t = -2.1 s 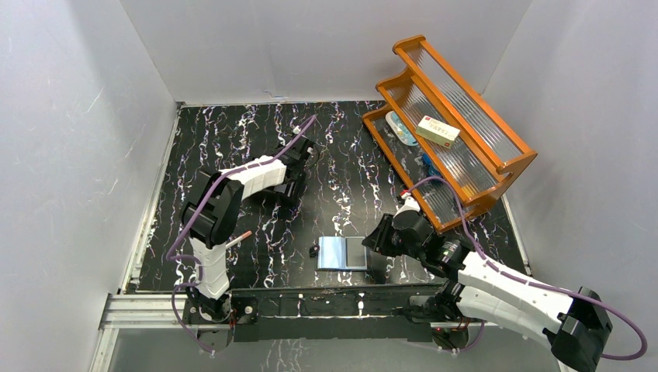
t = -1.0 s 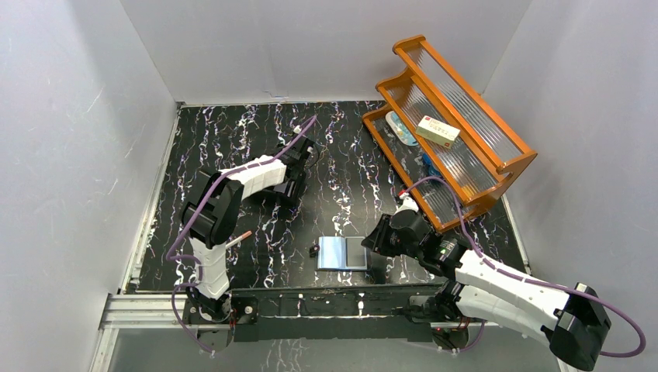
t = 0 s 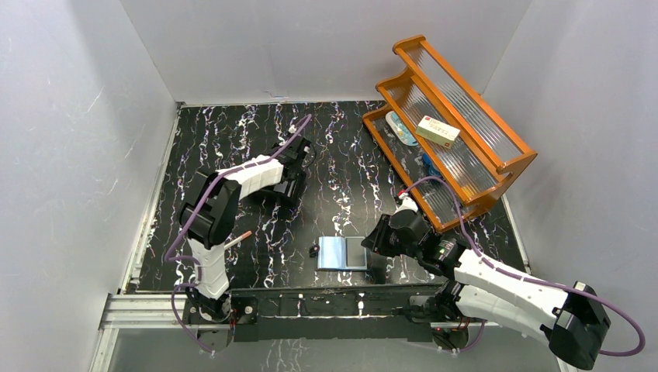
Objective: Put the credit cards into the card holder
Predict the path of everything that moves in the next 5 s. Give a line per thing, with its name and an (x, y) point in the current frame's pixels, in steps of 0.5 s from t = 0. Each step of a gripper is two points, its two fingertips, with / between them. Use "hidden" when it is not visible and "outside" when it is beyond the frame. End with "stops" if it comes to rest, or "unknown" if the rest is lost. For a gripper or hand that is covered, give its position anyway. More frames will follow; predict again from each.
robot's left gripper: (259, 169)/(264, 172) (257, 154)/(268, 157) (265, 166)/(274, 169) (280, 174)/(290, 177) (282, 180)/(291, 183) (285, 178)/(286, 179) (285, 174)/(285, 174) (291, 157)/(291, 157) (320, 192)/(320, 192) (325, 204)/(325, 204) (319, 214)/(325, 209)
robot's right gripper: (363, 242)/(369, 243) (363, 242)/(368, 244) (362, 242)/(368, 243) (361, 242)/(366, 243) (361, 240)/(367, 242) (361, 240)/(367, 242) (360, 240)/(366, 241) (355, 234)/(360, 236) (339, 214)/(343, 217) (338, 210)/(340, 213) (343, 214)/(343, 214)

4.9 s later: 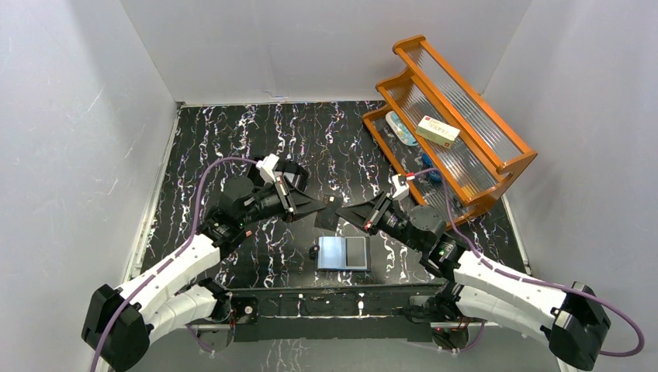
black credit card: (328, 213) (341, 228) (353, 244) (353, 251) stops
robot's left gripper: (324, 206)/(325, 206) (310, 218)/(319, 214) (306, 244)/(318, 243) (308, 252)/(319, 251) (310, 255)/(321, 254) (312, 255)/(321, 255) (313, 255)/(320, 254) (315, 255)/(321, 255) (317, 255)/(324, 255) stops
robot's right gripper: (339, 210)/(339, 210) (349, 225)/(349, 225) (359, 241)/(359, 241) (358, 246)/(358, 246) (353, 244)/(353, 244) (356, 243)/(356, 243) (355, 247)/(355, 247) stops

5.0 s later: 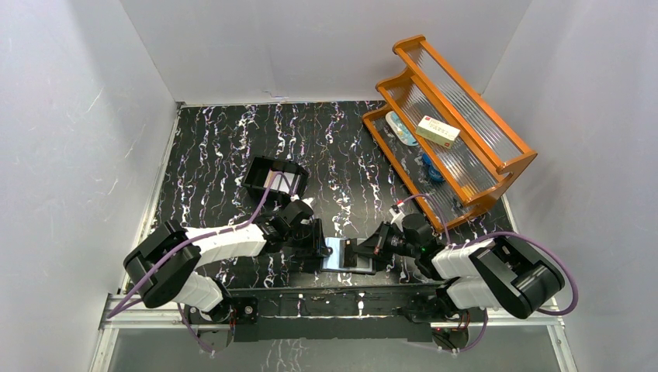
robot's left gripper: (322, 255)/(329, 255) (324, 258)/(331, 258) (325, 258)/(332, 257) (325, 259)/(331, 258) (326, 258)/(332, 258) (326, 258)/(331, 258) (313, 216)/(325, 217) (275, 175)/(286, 176) (262, 172)/(271, 174) (262, 171)/(271, 174) (272, 171)/(275, 172)
robot's right gripper: (354, 249)/(354, 249) (351, 245)/(355, 248) (349, 247)/(355, 250) (346, 244)/(354, 247) (351, 247)/(358, 249) (344, 248)/(351, 250) (350, 239)/(360, 241) (354, 234)/(364, 236) (352, 236)/(362, 238) (349, 231)/(359, 232) (349, 232)/(359, 233)

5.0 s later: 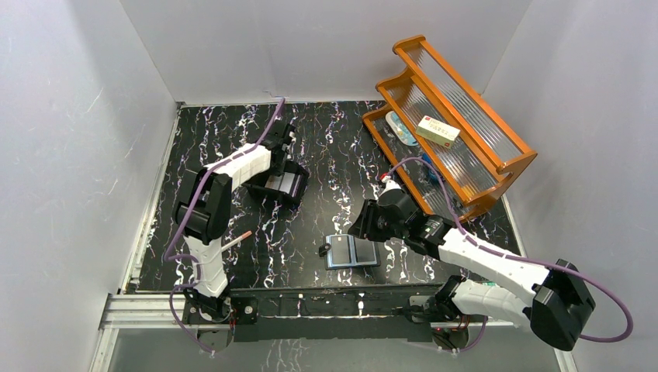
black credit card: hidden hidden hidden hidden hidden (277, 173) (270, 176) (275, 199) (281, 216) stops
robot's left gripper: (269, 171)/(272, 172) (276, 169)/(278, 170) (276, 170)/(276, 170) (274, 162)/(274, 162) (276, 142)/(276, 142) (279, 160)/(279, 160) (264, 156)/(264, 156) (279, 198)/(279, 198) stops
robot's right gripper: (349, 231)/(359, 232) (347, 232)/(358, 234) (347, 232)/(357, 234) (348, 232)/(357, 234) (346, 237)/(359, 239) (342, 239)/(355, 241) (339, 243)/(352, 244) (331, 250)/(346, 250) (335, 253)/(352, 252) (330, 253)/(350, 251) (329, 253)/(351, 251)

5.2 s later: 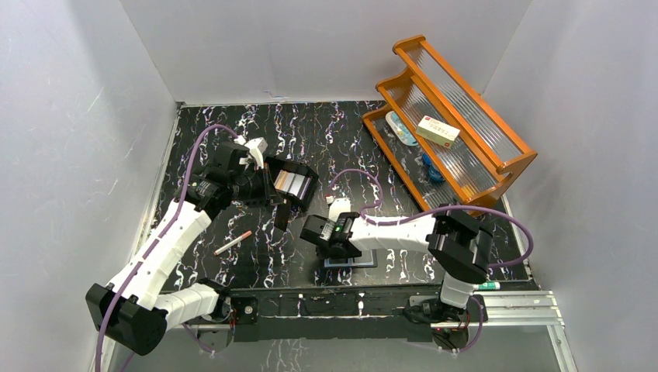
black credit card: (282, 216) (282, 216) (287, 222) (296, 233) (305, 244) (315, 250) (326, 250) (334, 253) (340, 259) (353, 259) (357, 258)
robot's left gripper: (282, 200)/(282, 200) (282, 200)/(282, 200) (282, 200)/(282, 200) (288, 212)/(288, 212) (297, 227)/(297, 227) (306, 233)/(306, 233) (319, 240)/(319, 240) (332, 237)/(332, 237) (343, 243)/(343, 243) (345, 246)/(345, 246) (360, 244)/(360, 244)
robot's right gripper: (329, 253)/(351, 251) (327, 254)/(349, 252) (329, 254)/(348, 253) (324, 253)/(340, 254) (323, 253)/(337, 256) (325, 253)/(338, 257) (326, 255)/(339, 259) (338, 249)/(356, 253) (339, 252)/(360, 255) (345, 251)/(363, 253) (356, 240)/(372, 243)

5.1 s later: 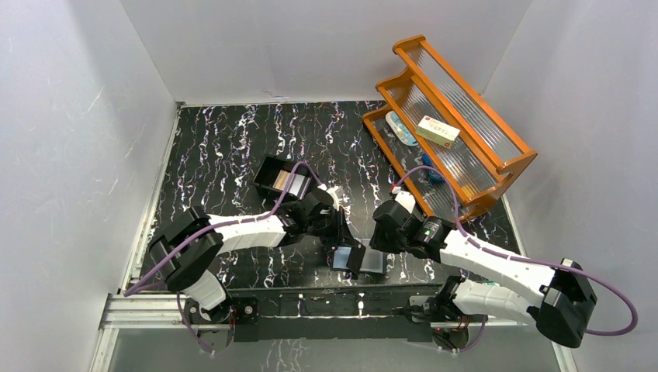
blue card holder wallet: (359, 257) (359, 256) (357, 255) (356, 254) (355, 253) (353, 252) (352, 253) (349, 254) (348, 256) (348, 260) (348, 265)
robot's left gripper: (357, 245)/(357, 245) (353, 241)/(353, 241) (354, 242)/(354, 242) (352, 241)/(352, 241) (349, 238)/(349, 238) (350, 239)/(350, 239) (346, 243)/(354, 242) (348, 249)/(358, 247) (350, 249)/(362, 248) (348, 252)/(361, 251) (351, 260)/(364, 259)
robot's right gripper: (371, 242)/(380, 244) (378, 251)/(385, 253) (375, 252)/(382, 254) (374, 251)/(381, 253) (374, 251)/(380, 253) (372, 251)/(378, 252) (371, 249)/(377, 252) (367, 250)/(372, 252) (368, 252)/(374, 255) stops

